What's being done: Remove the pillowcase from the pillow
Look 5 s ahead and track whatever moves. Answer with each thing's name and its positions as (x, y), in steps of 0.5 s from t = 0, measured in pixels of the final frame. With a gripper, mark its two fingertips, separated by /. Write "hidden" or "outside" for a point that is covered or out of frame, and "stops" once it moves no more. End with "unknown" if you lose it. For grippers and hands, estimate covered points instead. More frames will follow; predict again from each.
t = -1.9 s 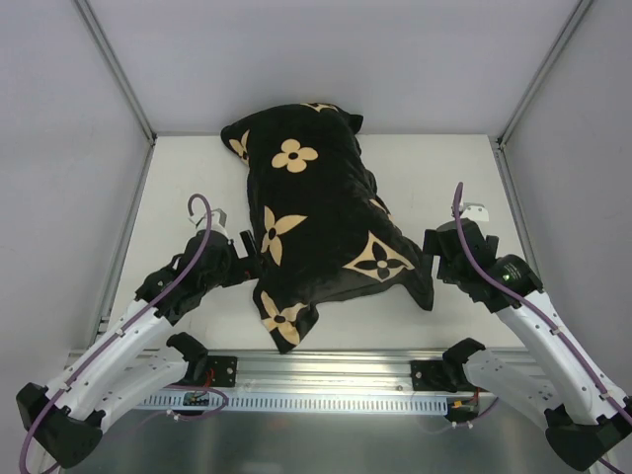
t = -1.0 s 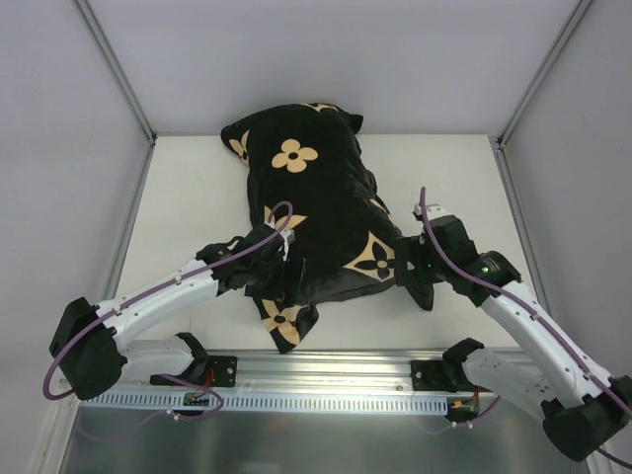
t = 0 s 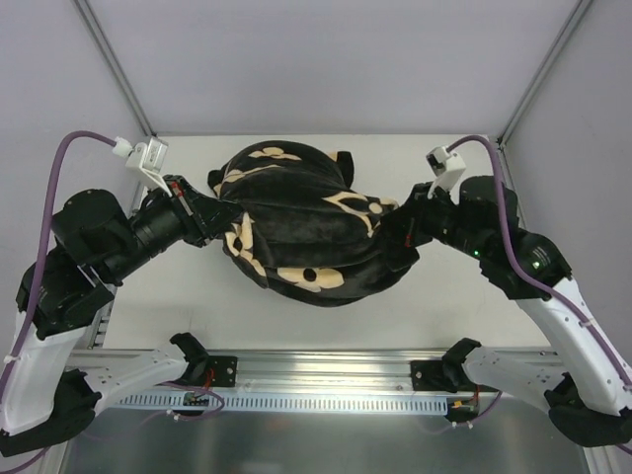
black floral pillowcase: (306, 227) (272, 215) (290, 204) (349, 207) (369, 214) (378, 217) (375, 216) (310, 244) (304, 247) stops
robot's left gripper: (242, 203)/(242, 203) (240, 186)/(240, 186) (363, 131)/(363, 131) (365, 154)/(397, 158) (307, 155)/(342, 157) (306, 177)/(338, 173) (313, 194)/(313, 194) (252, 232)/(286, 227) (306, 215)/(339, 222) (363, 236)/(386, 246) (336, 230)/(336, 230)
robot's right gripper: (383, 217)/(383, 217) (313, 244)/(313, 244) (366, 263)/(366, 263) (412, 290)/(412, 290) (425, 257)/(452, 274) (416, 240)/(446, 256) (411, 237)/(411, 237) (362, 228)/(362, 228) (410, 215)/(435, 228) (418, 249)/(440, 267) (392, 252)/(417, 264)

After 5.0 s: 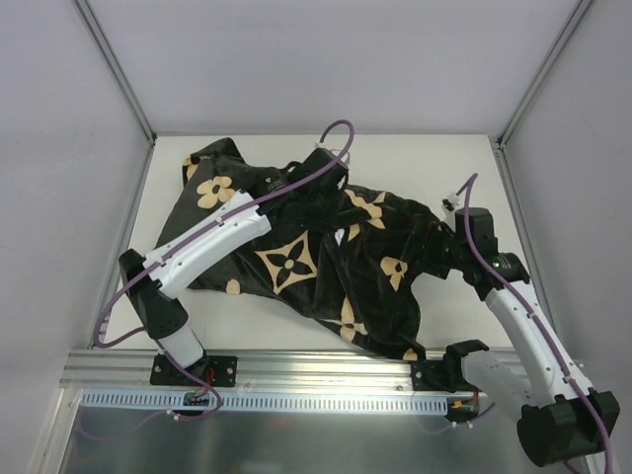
black floral pillowcase: (300, 248) (296, 250) (292, 253) (292, 253) (289, 251) stops
robot's left gripper: (334, 228)/(334, 228) (309, 225)/(309, 225) (296, 227)/(296, 227) (299, 225)/(299, 225) (284, 229)/(284, 229) (293, 208)/(318, 207) (395, 253)/(411, 262) (387, 263)/(399, 267) (356, 250)/(367, 253) (336, 211)/(353, 216) (365, 236)/(390, 245)
robot's right gripper: (387, 252)/(413, 263) (418, 251)/(418, 251) (399, 243)/(429, 254) (357, 239)/(367, 239) (406, 263)/(406, 263) (401, 264)/(401, 264) (401, 262)/(401, 262) (406, 265)/(406, 265) (409, 268)/(409, 268) stops

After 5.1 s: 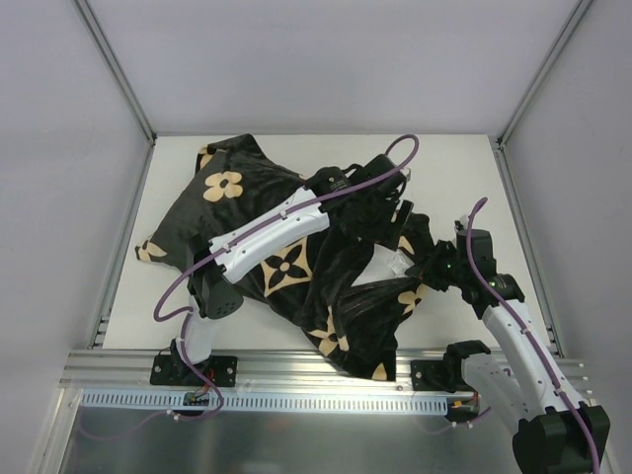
robot's left gripper: (371, 239)/(396, 249) (376, 252)/(398, 263) (348, 242)/(349, 242) (302, 206)/(336, 215) (338, 191)/(376, 207) (363, 240)/(392, 257) (359, 258)/(371, 264) (363, 258)/(363, 258) (363, 263)/(364, 263) (359, 257)/(360, 257) (345, 253)/(346, 254)
robot's right gripper: (408, 271)/(408, 271) (409, 271)/(409, 271) (409, 272)/(409, 272) (410, 272)/(410, 272) (410, 273)/(410, 273) (410, 273)/(410, 273) (410, 273)/(410, 273) (408, 263)/(425, 272) (394, 246)/(423, 250) (421, 238)/(421, 238) (398, 251)/(398, 251)

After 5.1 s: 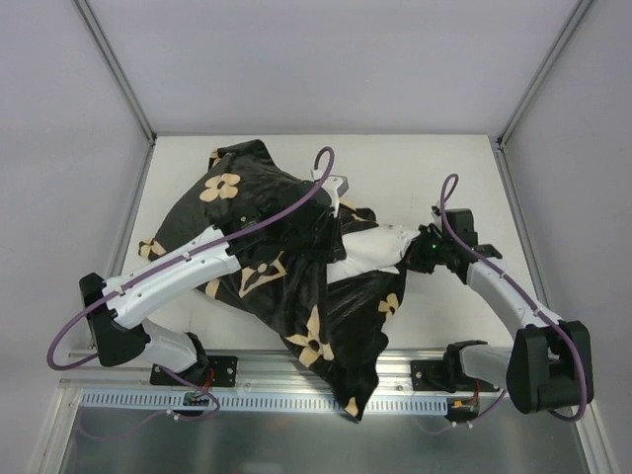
black floral pillowcase: (279, 263) (282, 245) (282, 231) (281, 227) (275, 221) (260, 206) (259, 207) (258, 208) (255, 209) (251, 212) (249, 212)
white pillow: (290, 255) (293, 237) (294, 222) (294, 219) (289, 213) (273, 197) (273, 199) (273, 200) (269, 200) (265, 204) (264, 204)
robot's left gripper: (344, 254)/(345, 254) (350, 210)/(351, 210) (356, 196)/(356, 196) (356, 191)/(357, 191) (357, 191)/(357, 191) (328, 155)/(329, 155) (332, 164)/(333, 163) (332, 163)/(332, 163) (326, 154)/(326, 153) (324, 167)/(324, 167) (324, 166)/(324, 165)
robot's right gripper: (393, 260)/(393, 260) (395, 258)/(420, 267) (381, 270)/(404, 270) (382, 286)/(382, 286) (388, 287)/(388, 287) (391, 311)/(391, 311) (378, 281)/(409, 283) (376, 276)/(376, 276) (382, 300)/(388, 299) (366, 271)/(395, 271) (361, 280)/(361, 280)

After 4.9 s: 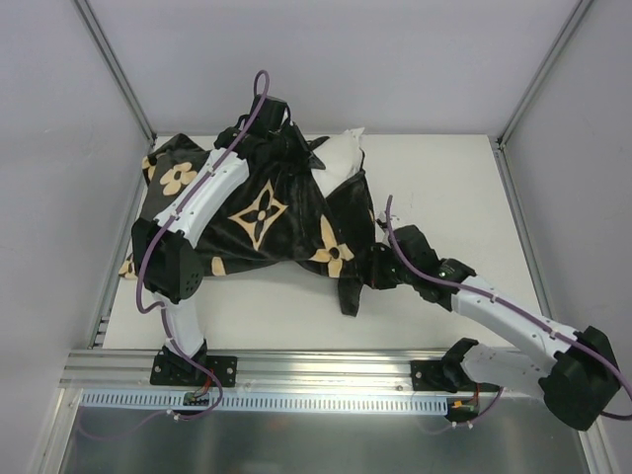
black floral pillowcase: (249, 212) (251, 213) (249, 215) (240, 215) (228, 215) (225, 220) (224, 220) (224, 220) (224, 220) (220, 220) (222, 225)
white pillow: (264, 204) (267, 203) (264, 205) (250, 203) (241, 204) (242, 212) (242, 212) (242, 212) (242, 212) stops
robot's left gripper: (324, 167)/(324, 166) (329, 162)/(330, 162) (319, 165)/(320, 164) (298, 160)/(298, 159) (294, 166)/(295, 166) (304, 186)/(305, 185) stops
robot's right gripper: (360, 277)/(360, 277) (363, 304)/(363, 304) (364, 320)/(364, 320) (368, 322)/(368, 322) (373, 300)/(403, 305) (342, 226)/(367, 234) (334, 235)/(346, 239) (330, 237)/(351, 243) (327, 225)/(344, 230) (341, 259)/(343, 259) (345, 296)/(345, 296)

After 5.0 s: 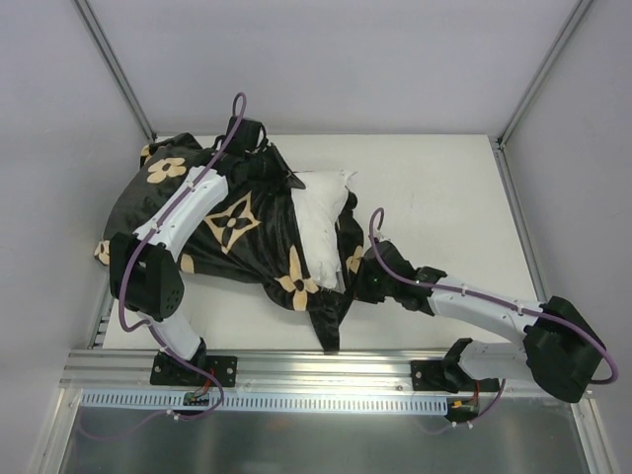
black floral pillowcase: (222, 225) (221, 225) (236, 227) (236, 226) (239, 226) (290, 229) (304, 232) (309, 230) (296, 246) (314, 255) (316, 259)
white pillow: (245, 216) (248, 217) (262, 219) (265, 219) (267, 220) (324, 221) (339, 225) (342, 225) (354, 236) (364, 242) (367, 247)
robot's left gripper: (302, 185)/(303, 185) (307, 185)/(307, 185) (324, 186)/(325, 186) (324, 187)/(325, 187) (331, 189)/(331, 189) (329, 179)/(354, 170) (230, 223)/(262, 212) (237, 225)/(237, 225) (178, 227)/(178, 227) (185, 228)/(206, 201) (224, 201)/(248, 181)
robot's right gripper: (346, 295)/(346, 295) (337, 299)/(337, 299) (358, 282)/(388, 286) (342, 247)/(366, 250) (318, 243)/(338, 245) (399, 228)/(399, 229) (420, 242)/(420, 242) (424, 241)/(424, 241) (450, 233)/(450, 233) (456, 234)/(458, 239) (446, 202)/(468, 226)

